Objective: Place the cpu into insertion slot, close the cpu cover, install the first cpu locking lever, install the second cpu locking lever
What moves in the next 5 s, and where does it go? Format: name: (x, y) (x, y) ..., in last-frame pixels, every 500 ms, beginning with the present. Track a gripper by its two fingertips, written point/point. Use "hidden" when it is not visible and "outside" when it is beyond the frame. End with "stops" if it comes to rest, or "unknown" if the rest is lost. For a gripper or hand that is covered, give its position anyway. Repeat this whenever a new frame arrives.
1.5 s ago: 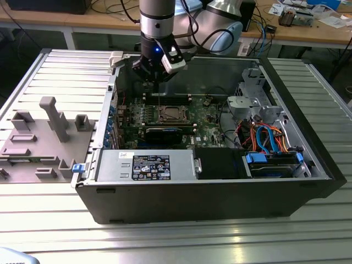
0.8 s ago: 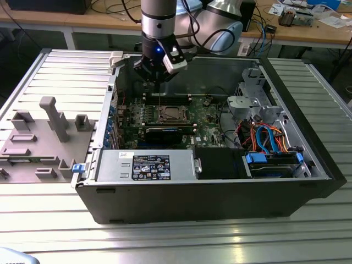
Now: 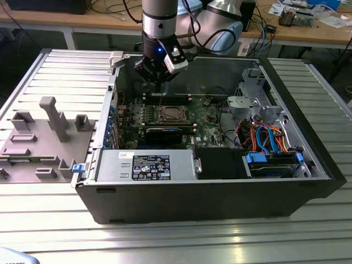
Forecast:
metal cpu locking lever: (162, 96) (164, 97) (166, 98) (168, 99) stops

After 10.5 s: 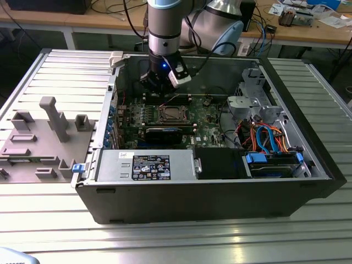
gripper: (162, 102)/(161, 102) (162, 103)/(161, 103) (162, 103)/(161, 103) (162, 104)/(161, 104) (163, 104)/(163, 104) (166, 104)/(166, 104) (169, 104)/(169, 104) (171, 105)/(171, 105) (173, 106)/(172, 106) (175, 106)/(175, 106) (177, 106)/(177, 106)

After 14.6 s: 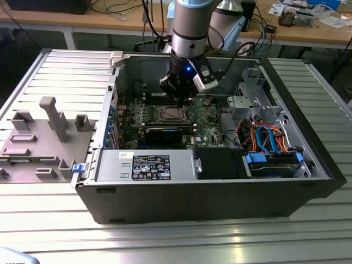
gripper: (180, 106)/(180, 106) (180, 104)/(180, 104) (180, 108)/(180, 108) (181, 113)/(181, 113) (179, 117)/(179, 117) (171, 119)/(171, 119) (163, 122)/(162, 122) (158, 123)/(158, 123) stops

